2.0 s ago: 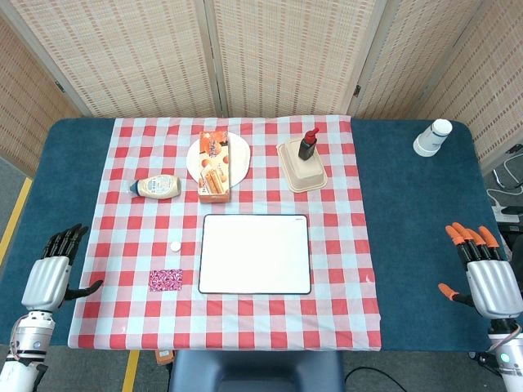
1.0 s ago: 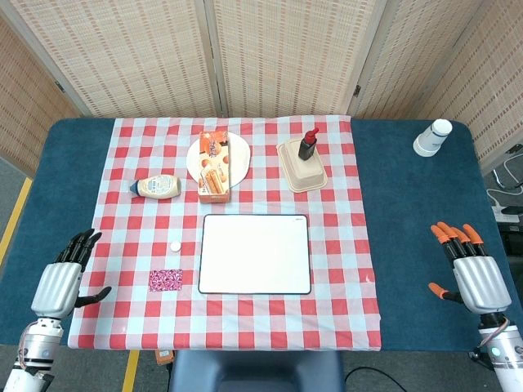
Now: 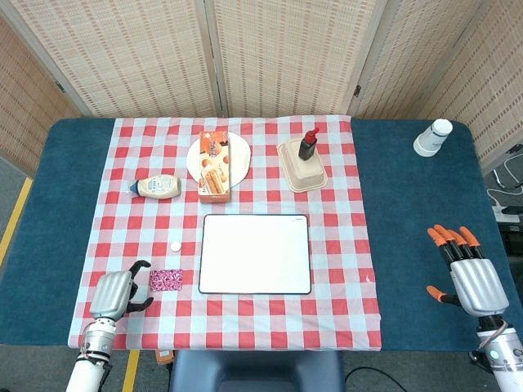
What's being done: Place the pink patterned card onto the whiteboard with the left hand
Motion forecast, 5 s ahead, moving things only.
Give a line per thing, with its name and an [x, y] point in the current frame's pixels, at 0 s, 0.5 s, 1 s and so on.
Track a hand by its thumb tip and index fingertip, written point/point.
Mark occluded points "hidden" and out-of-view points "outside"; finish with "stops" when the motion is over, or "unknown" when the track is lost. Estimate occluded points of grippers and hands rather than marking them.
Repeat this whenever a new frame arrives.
pink patterned card: [166, 280] [166, 280] [166, 280] [166, 280] [166, 280] [166, 280] [166, 280] [166, 280] [166, 280] [167, 274] [195, 261]
left robot hand: [153, 299]/[150, 265] [163, 297]/[159, 265] [162, 295]/[159, 262] [163, 296]/[160, 265] [163, 295]/[161, 265] [163, 295]/[161, 269] [162, 292]/[161, 269] [161, 293]/[161, 269] [162, 292]/[160, 270] [161, 286]/[159, 264] [188, 273]/[189, 250]

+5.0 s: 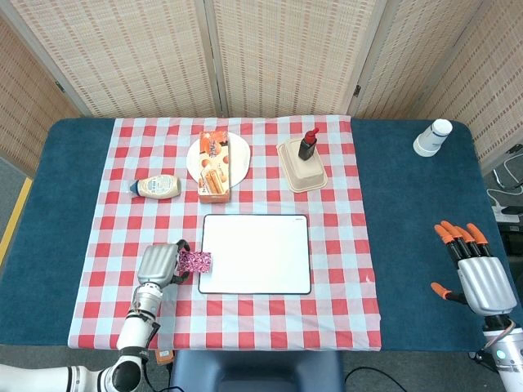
pink patterned card: [195, 261] [232, 251] [244, 254] [249, 253] stops
left robot hand: [188, 273]/[189, 250] [225, 261]/[226, 238] [234, 261]/[236, 235] [207, 252]/[208, 225] [170, 248]/[169, 230] [175, 256]/[175, 238] stops

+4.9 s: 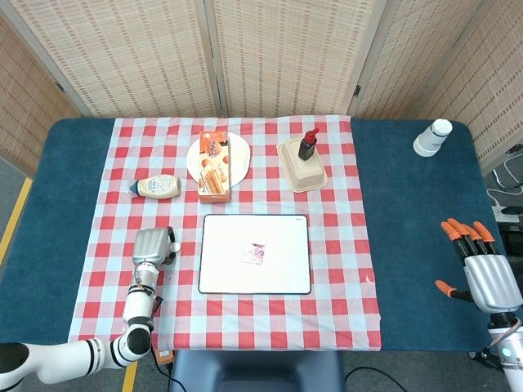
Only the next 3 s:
small round white magnet: [176, 247] [186, 243] [233, 253] [253, 255] stops
left robot hand: [174, 254]/[173, 241] [184, 251]/[183, 238] [230, 260]/[230, 246] [250, 262]/[251, 248] [250, 257]/[252, 243] [245, 252]/[248, 229] [200, 245]/[201, 211]

